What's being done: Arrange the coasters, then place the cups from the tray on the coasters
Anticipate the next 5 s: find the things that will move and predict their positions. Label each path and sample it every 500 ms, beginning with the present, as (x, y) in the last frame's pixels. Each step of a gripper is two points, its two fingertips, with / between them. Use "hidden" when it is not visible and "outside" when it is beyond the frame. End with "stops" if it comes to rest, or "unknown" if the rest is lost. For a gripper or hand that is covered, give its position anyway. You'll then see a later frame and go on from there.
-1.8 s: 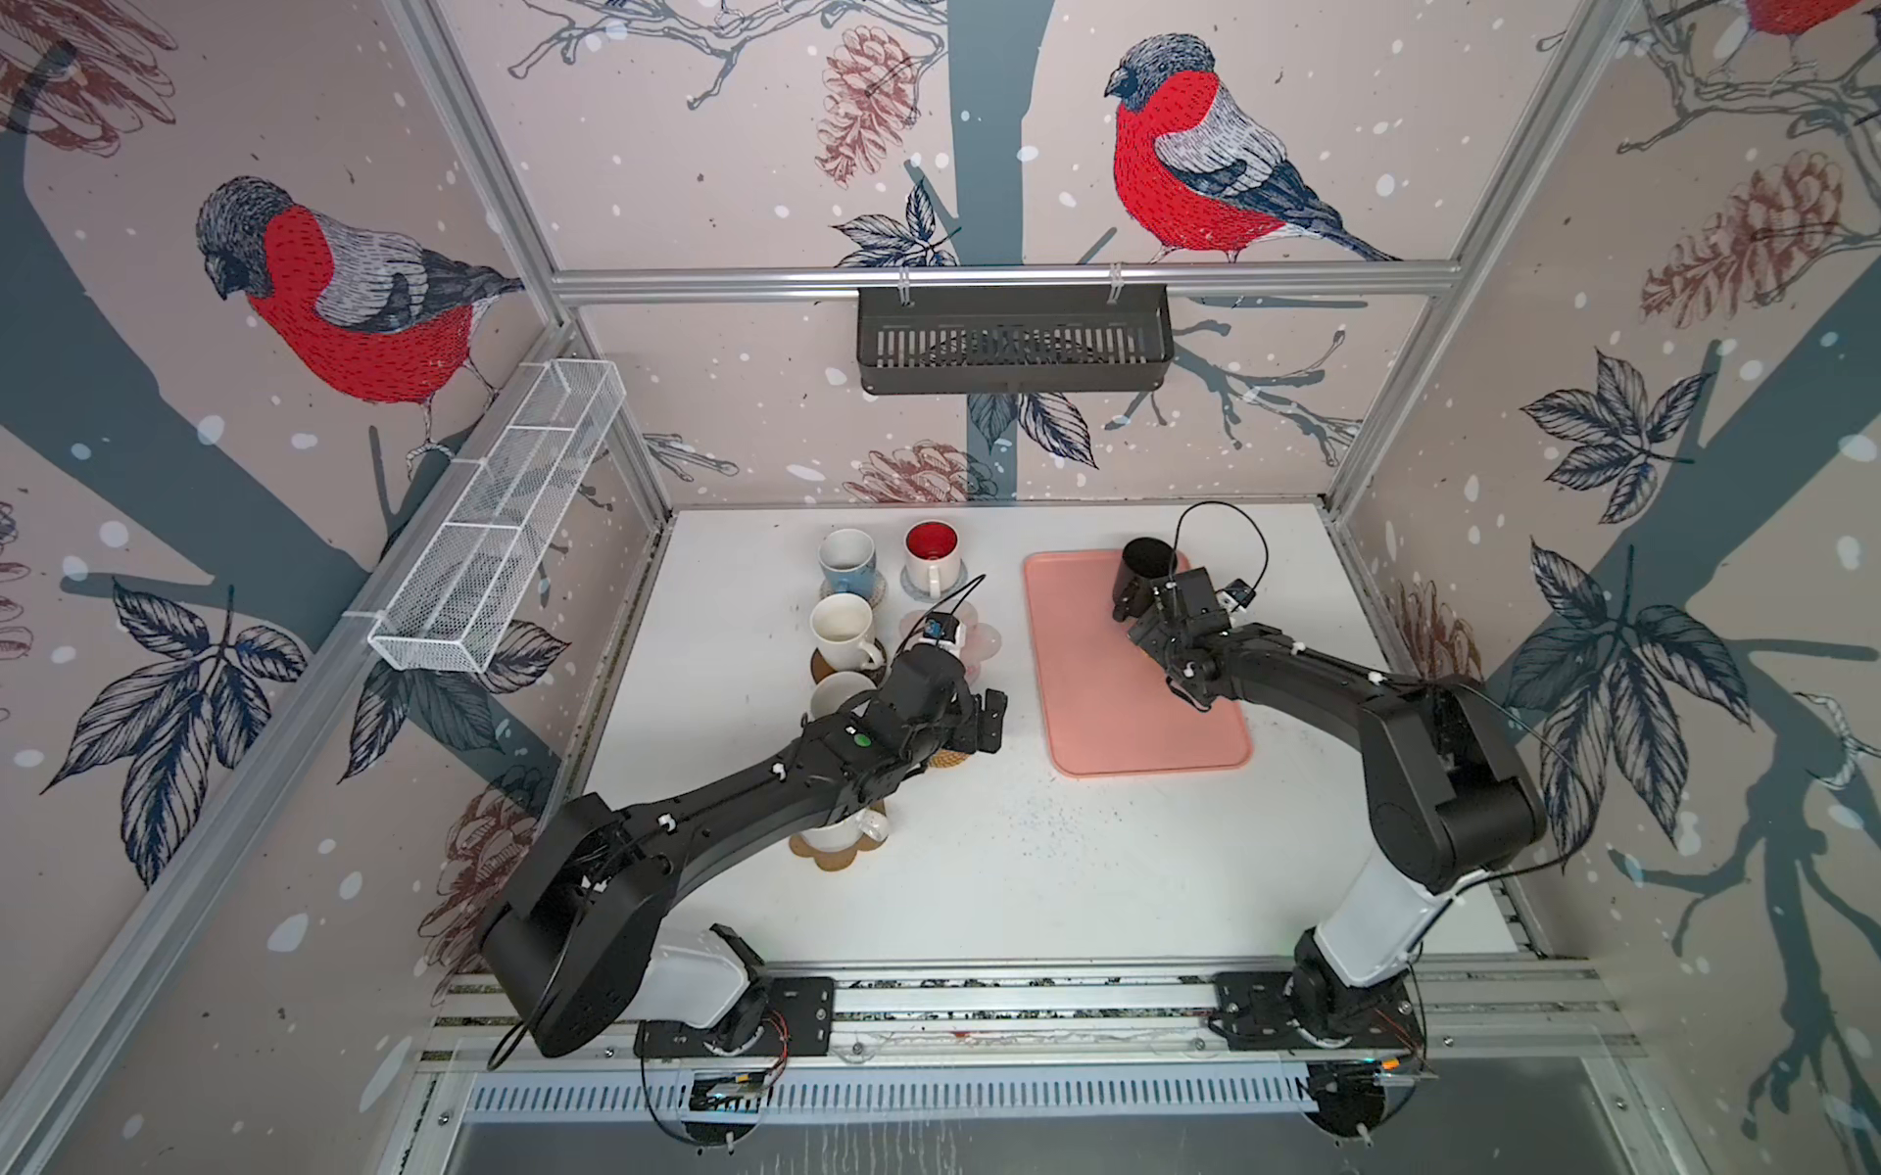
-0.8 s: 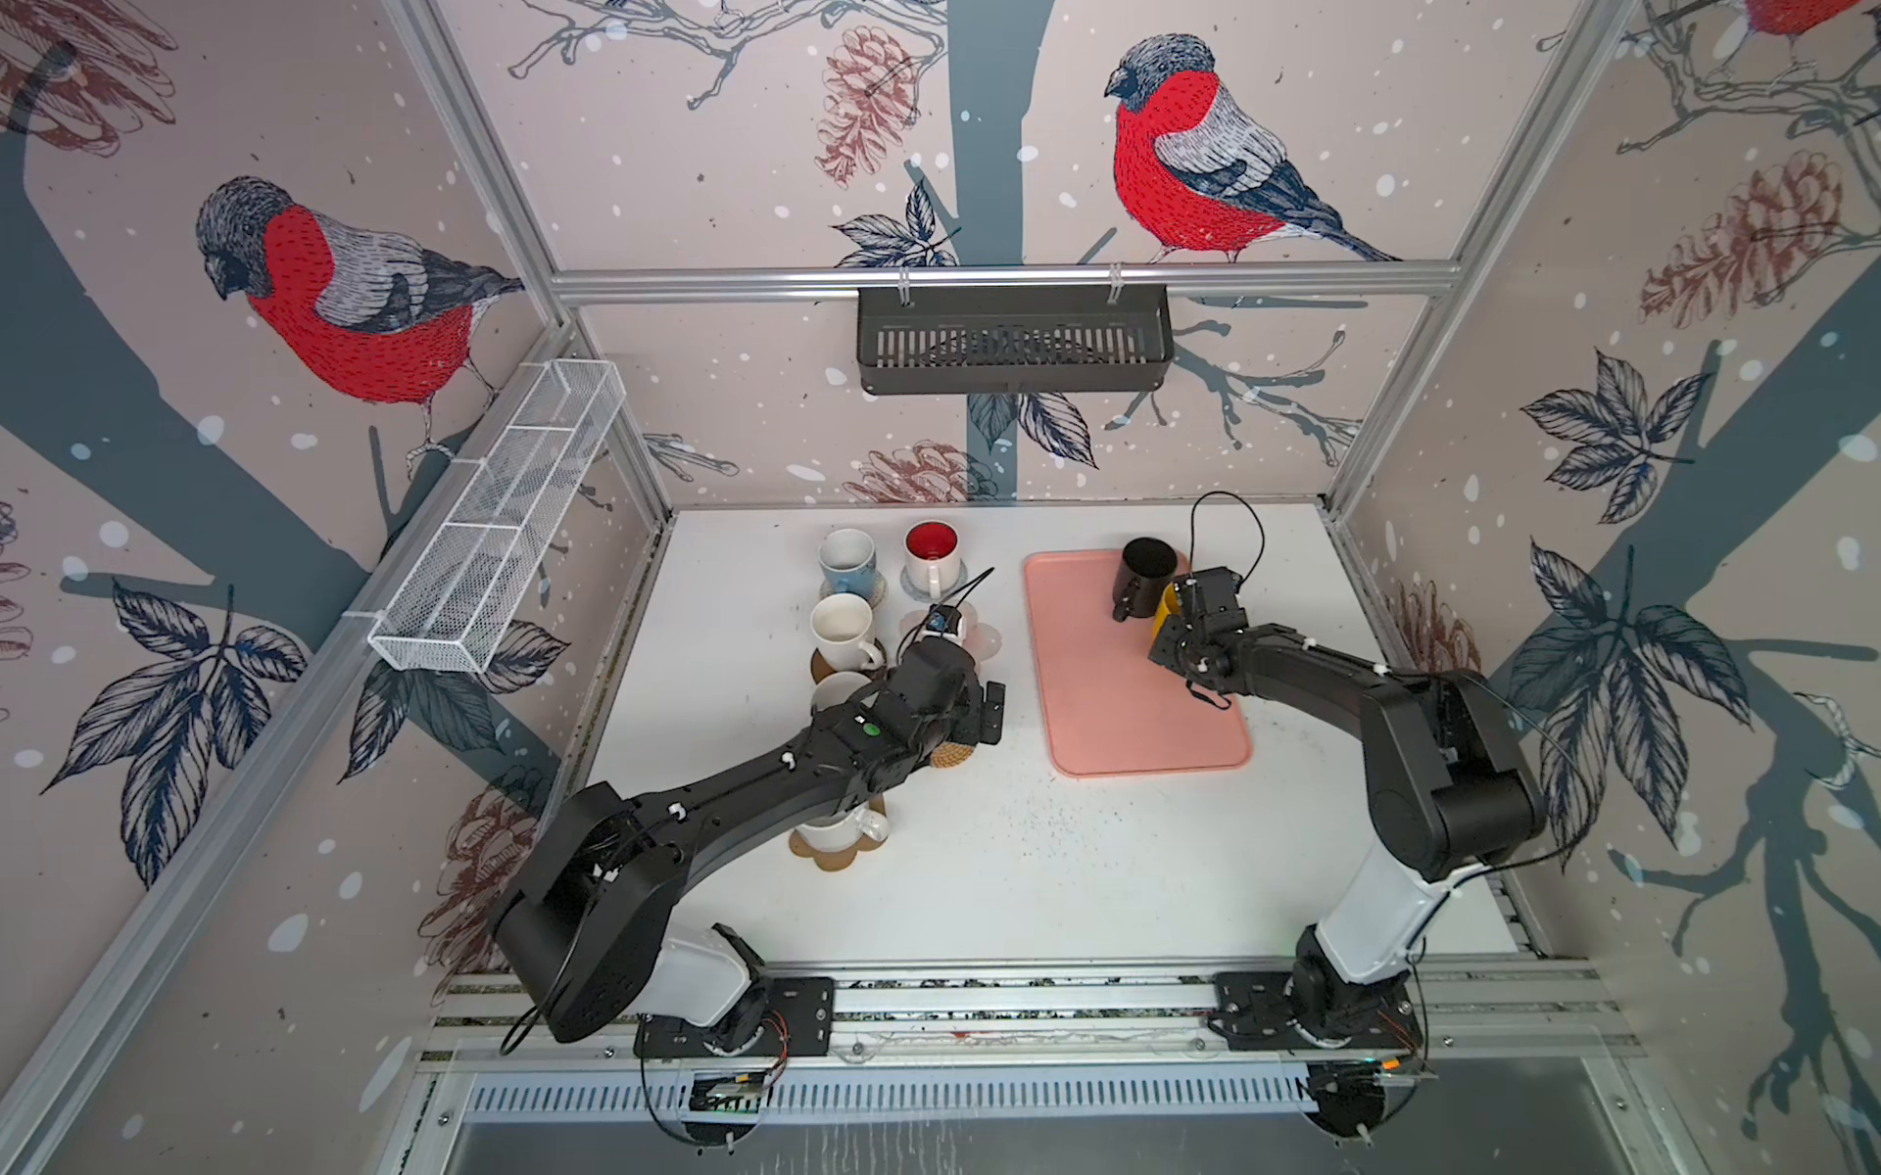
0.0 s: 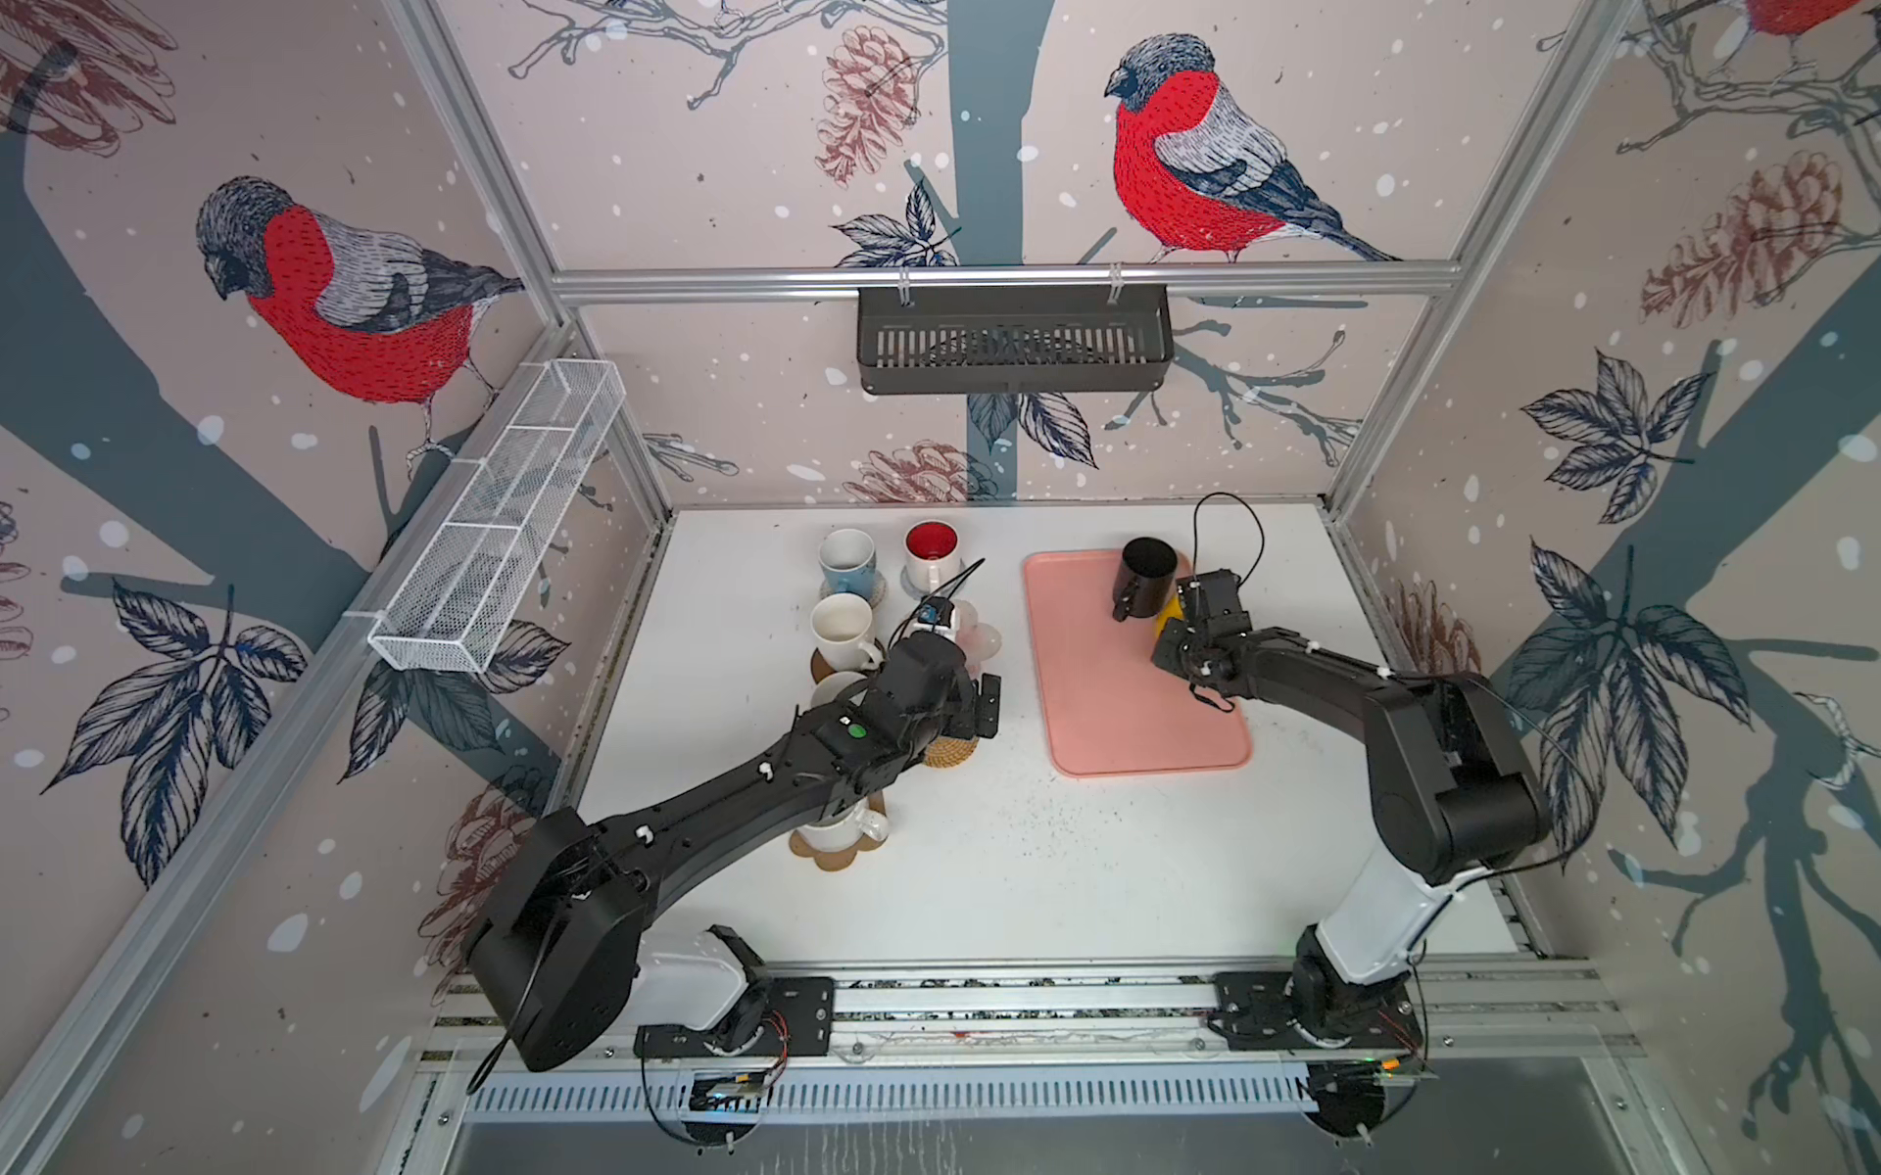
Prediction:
yellow mug: (1179, 617) (1131, 624) (1083, 632) (1018, 627) (959, 625) (937, 626) (935, 625) (938, 624) (940, 623) (940, 623) hidden
left gripper: (993, 679)/(937, 664) (953, 669)/(893, 657) (913, 659)/(849, 649) (881, 652)/(816, 644) (863, 653)/(798, 647) (856, 659)/(792, 651) (855, 660)/(791, 652) (855, 656)/(792, 649) (859, 657)/(797, 650) (928, 663)/(866, 652) (995, 641)/(939, 626)
right gripper: (1167, 640)/(1184, 626) (1130, 650)/(1147, 635) (1093, 660)/(1109, 645) (1031, 655)/(1046, 640) (971, 647)/(984, 633) (947, 648)/(959, 632) (944, 649)/(956, 630) (947, 646)/(964, 621) (960, 642)/(984, 610) (1053, 654)/(1092, 638) (1132, 672)/(1176, 670)

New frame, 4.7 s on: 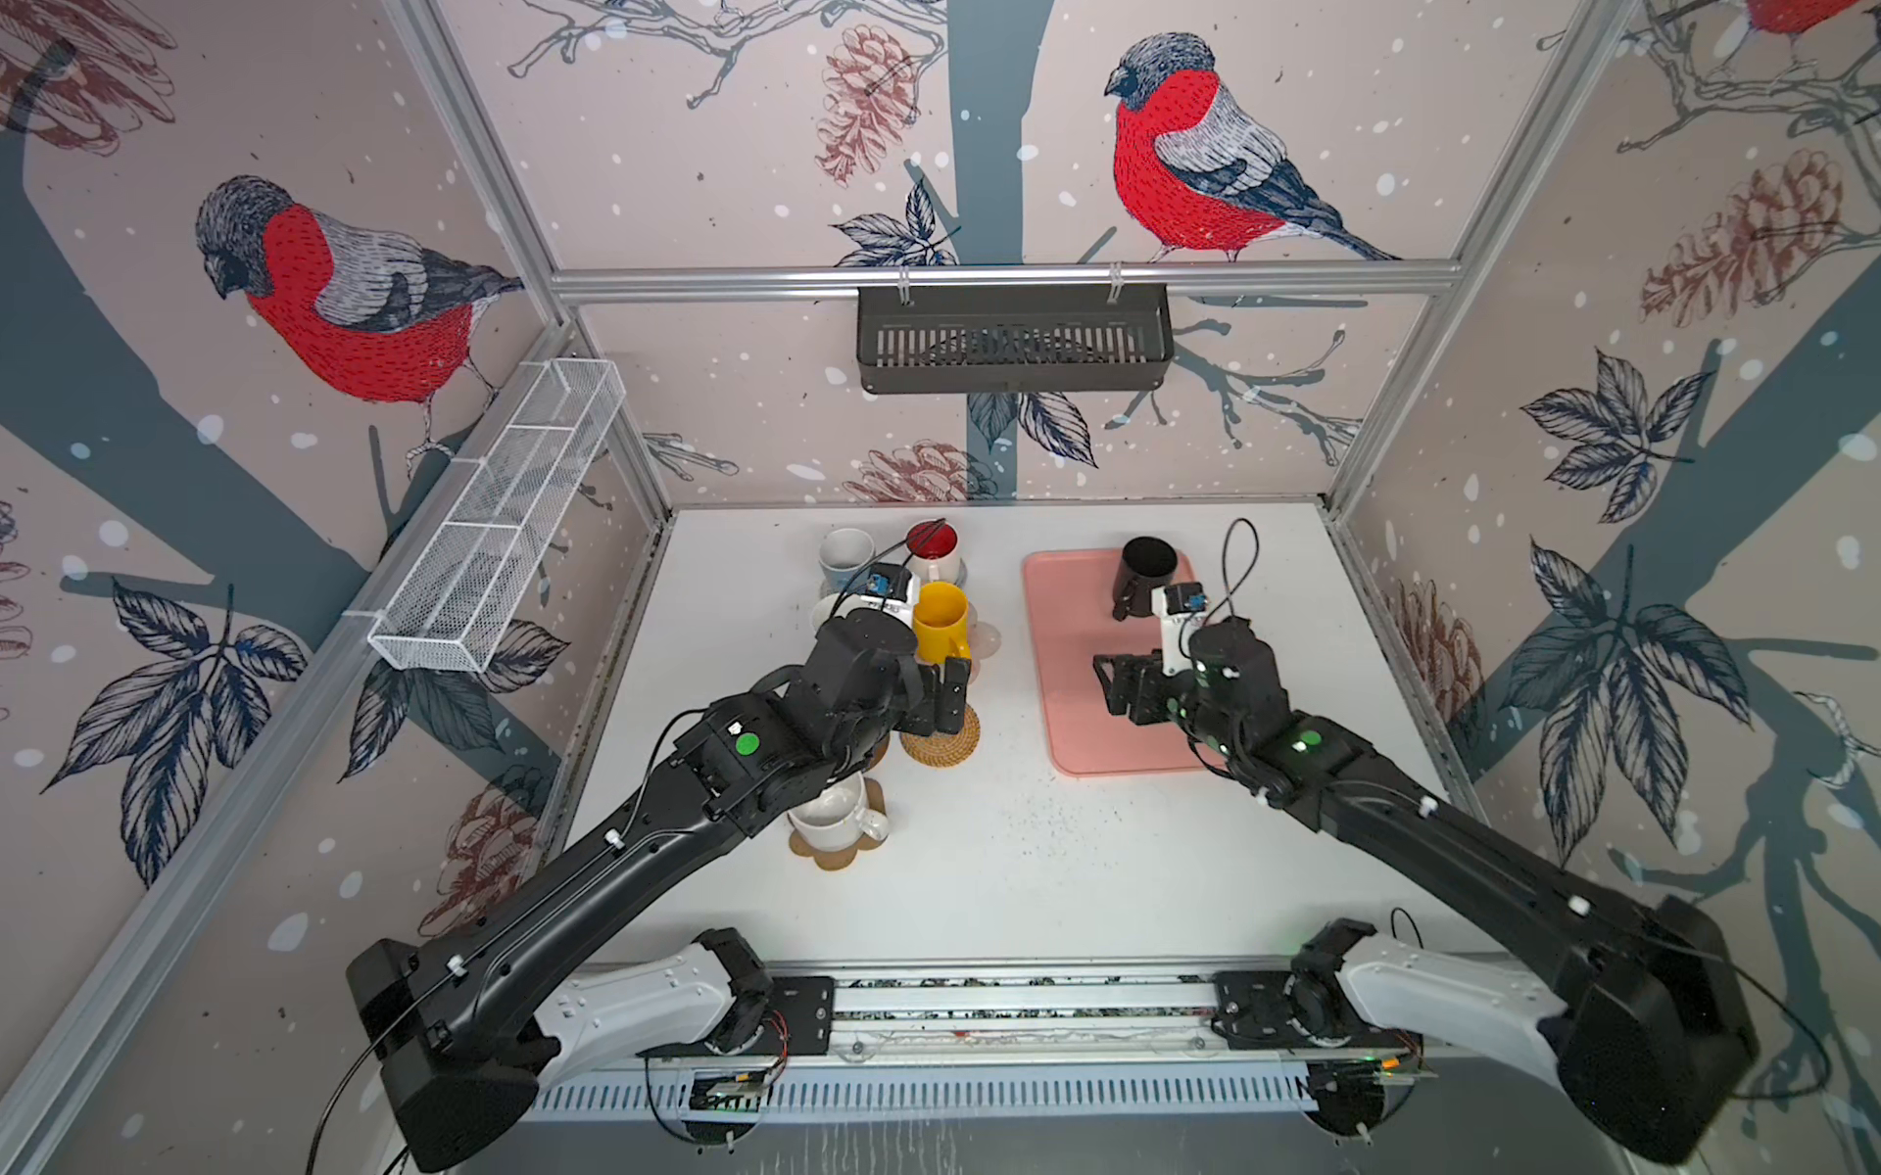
left gripper: (958, 664)/(896, 652) (1020, 626)/(967, 608) (1085, 587)/(1035, 570) (1136, 585)/(1096, 570) (1144, 594)/(1115, 582) (1141, 599)/(1117, 589) (1137, 601)/(1119, 594) (1133, 601)/(1119, 595) (1130, 599)/(1116, 593) (1126, 605)/(1112, 599) (1098, 589)/(1083, 583)
right gripper: (1093, 661)/(1137, 652) (1158, 679)/(1202, 681) (1226, 681)/(1267, 690) (1238, 684)/(1274, 688) (1243, 687)/(1278, 690) (1241, 690)/(1276, 693) (1239, 690)/(1274, 693) (1236, 689)/(1273, 693) (1232, 687)/(1270, 693) (1230, 679)/(1268, 689) (1229, 659)/(1270, 674)

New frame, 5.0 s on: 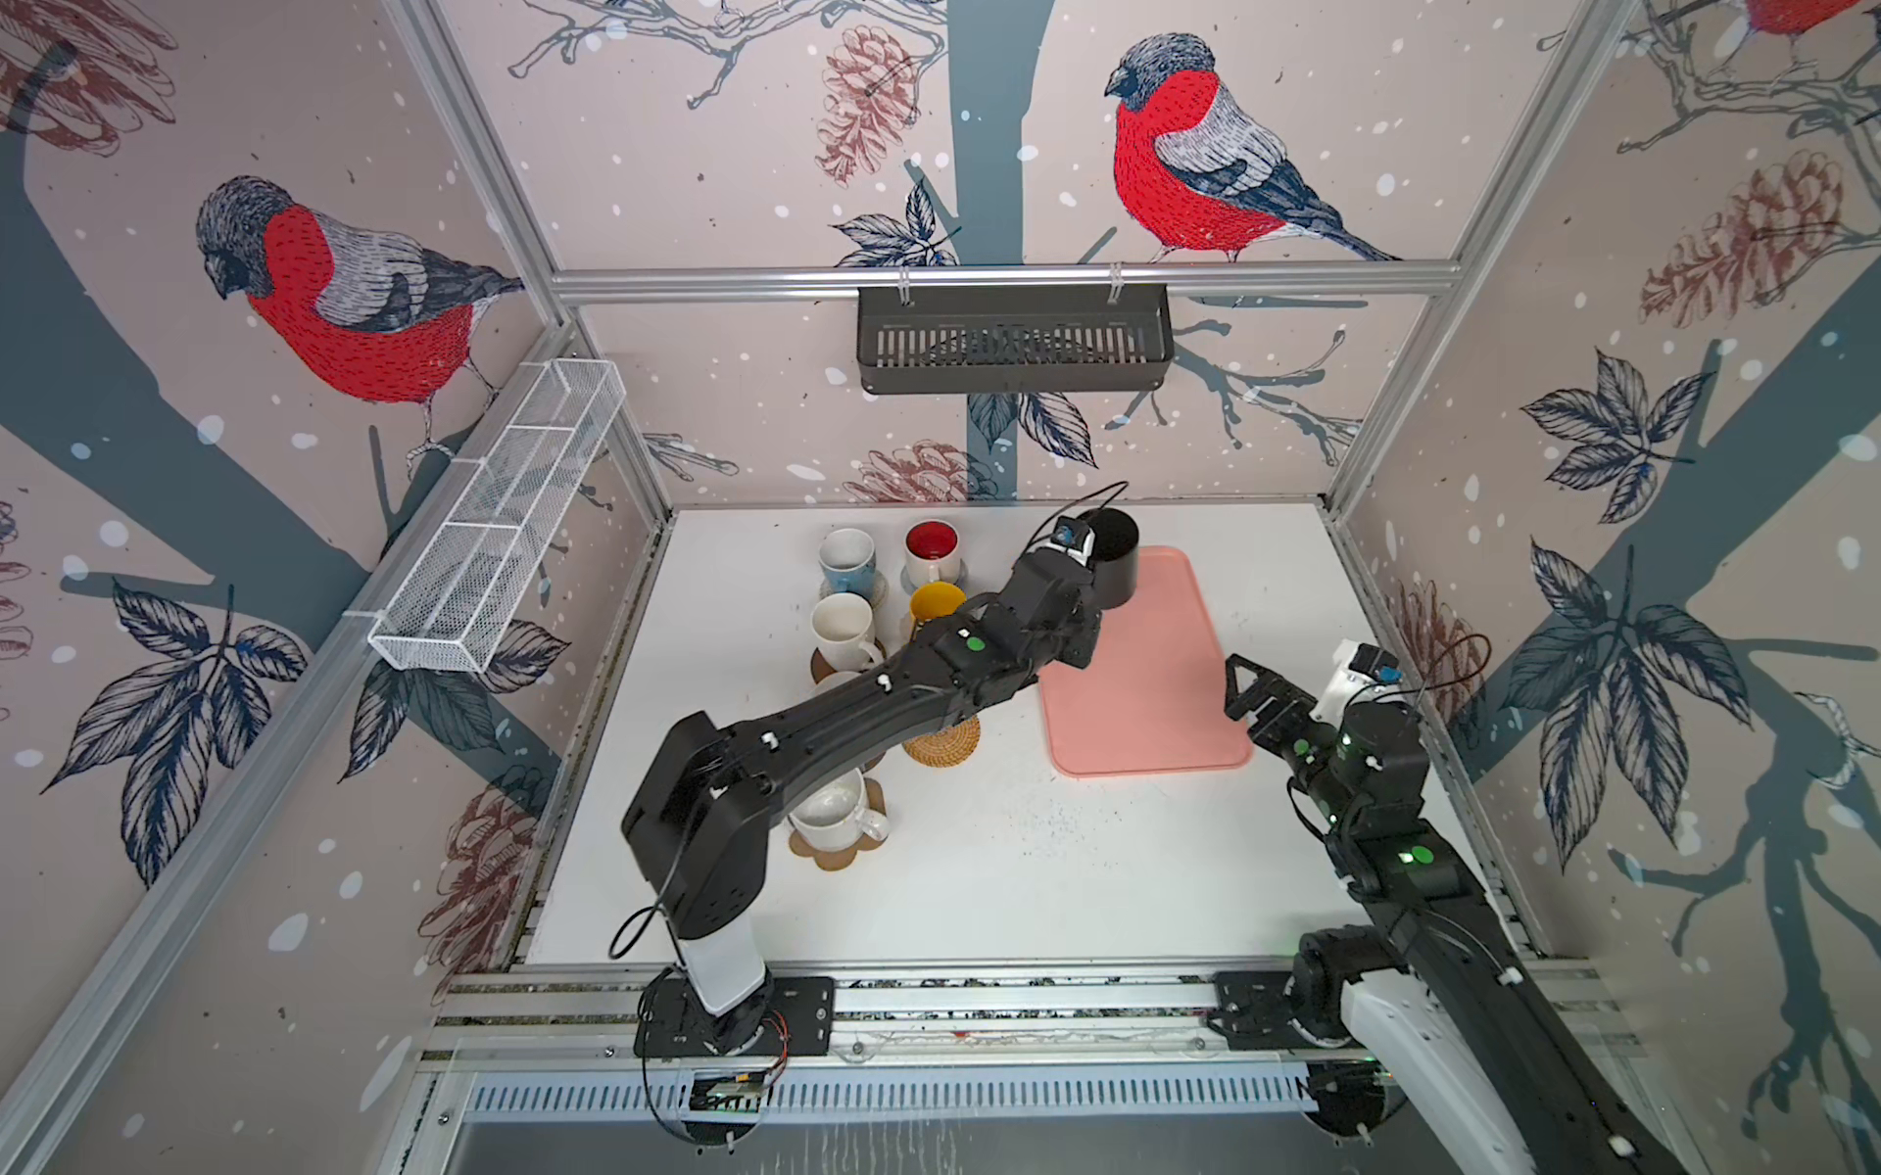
black mug: (1105, 558) (1031, 620) (972, 659) (944, 689) (938, 705) stops
left gripper: (1093, 585)/(1079, 579) (1021, 651)/(1007, 646) (969, 694)/(955, 690) (945, 723)/(931, 720) (944, 737)/(929, 734) stops
right gripper: (1228, 658)/(1270, 673) (1207, 655)/(1251, 669) (1181, 655)/(1225, 667) stops

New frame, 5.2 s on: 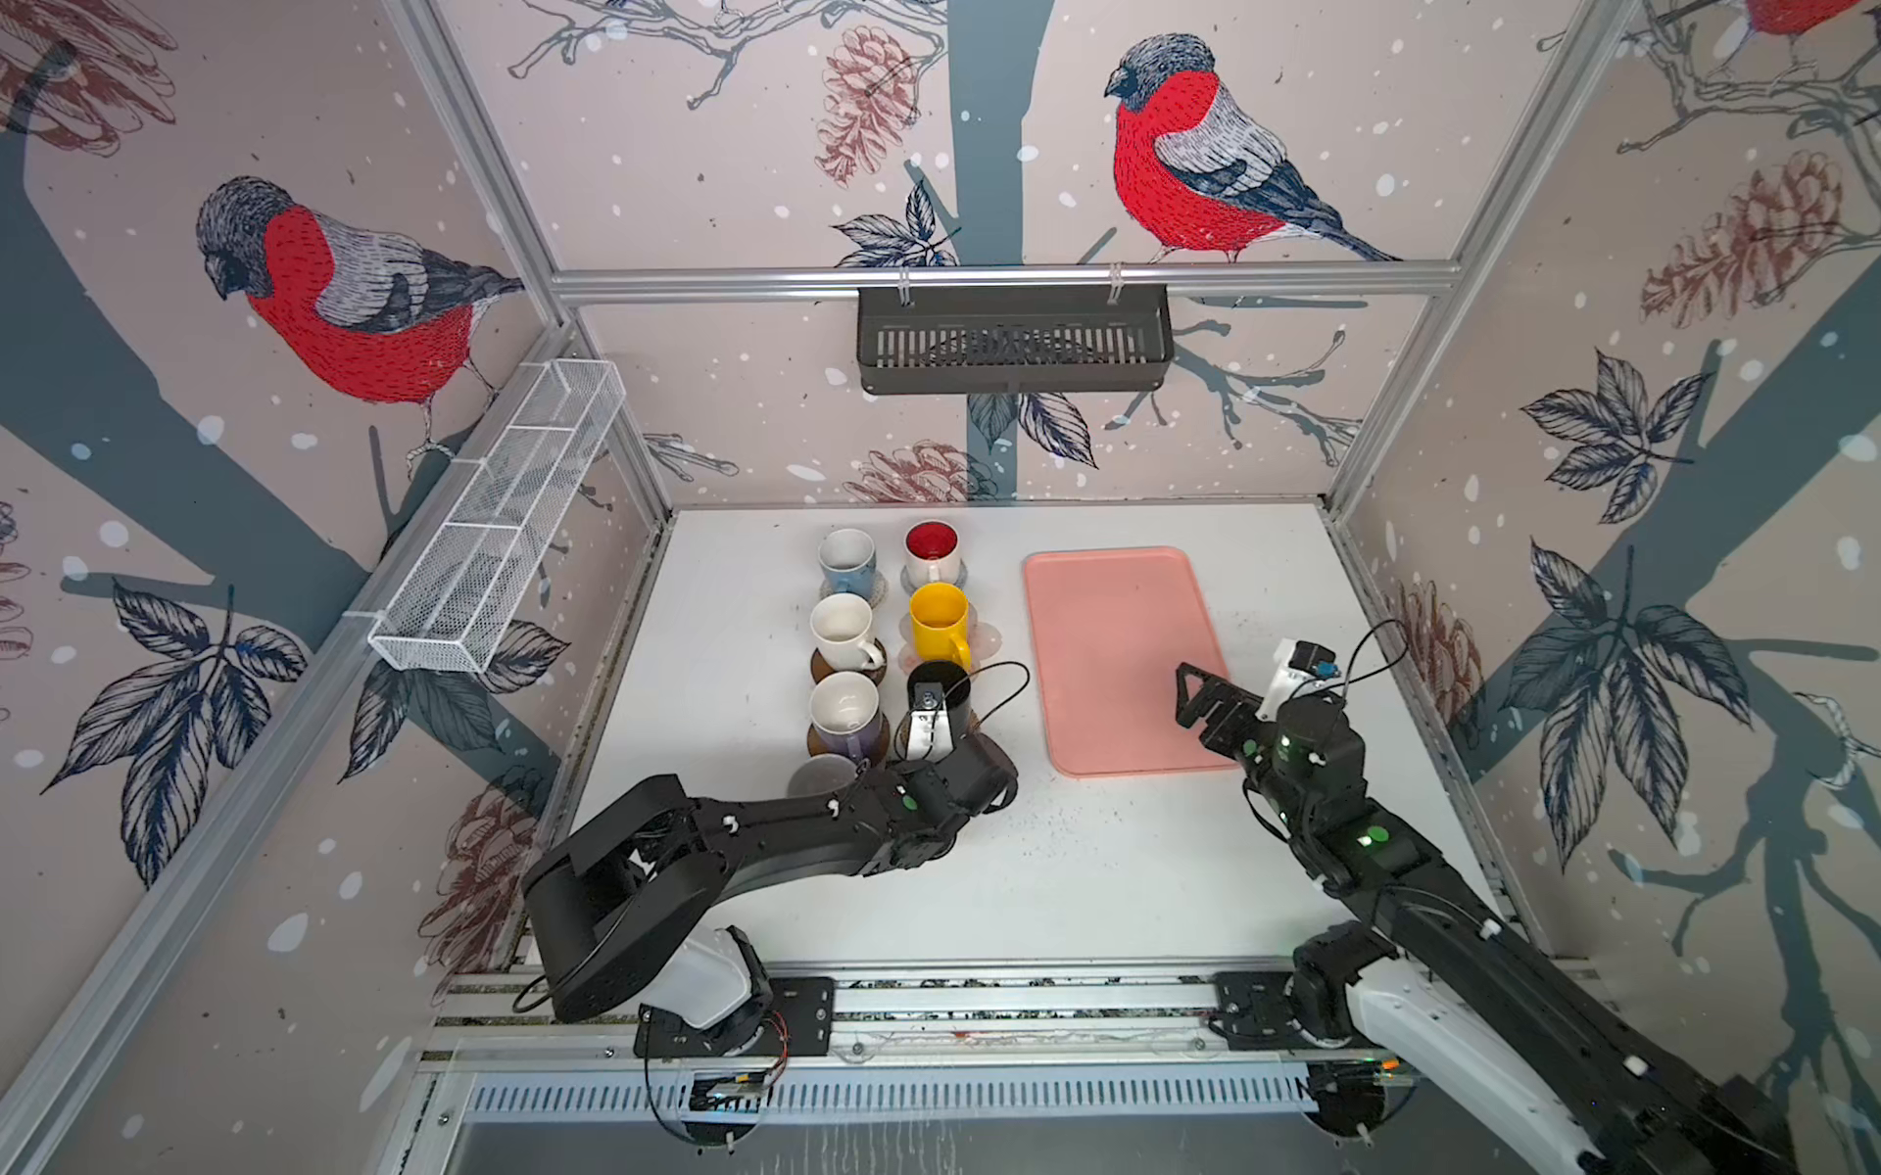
left gripper: (944, 737)/(929, 737) (945, 737)/(931, 737) (948, 738)/(932, 738) (954, 738)/(926, 737) (953, 724)/(903, 718) (914, 691)/(852, 683) (778, 626)/(718, 638) (770, 650)/(709, 645) (774, 654)/(712, 651) stops
right gripper: (1181, 664)/(1223, 679) (1183, 666)/(1225, 679) (1186, 667)/(1227, 679) (1190, 664)/(1231, 677) (1194, 652)/(1238, 667) (1199, 634)/(1249, 653) (1225, 651)/(1274, 680) (1278, 664)/(1325, 702) (1276, 667)/(1338, 683) (1274, 663)/(1340, 672) (1268, 639)/(1337, 647)

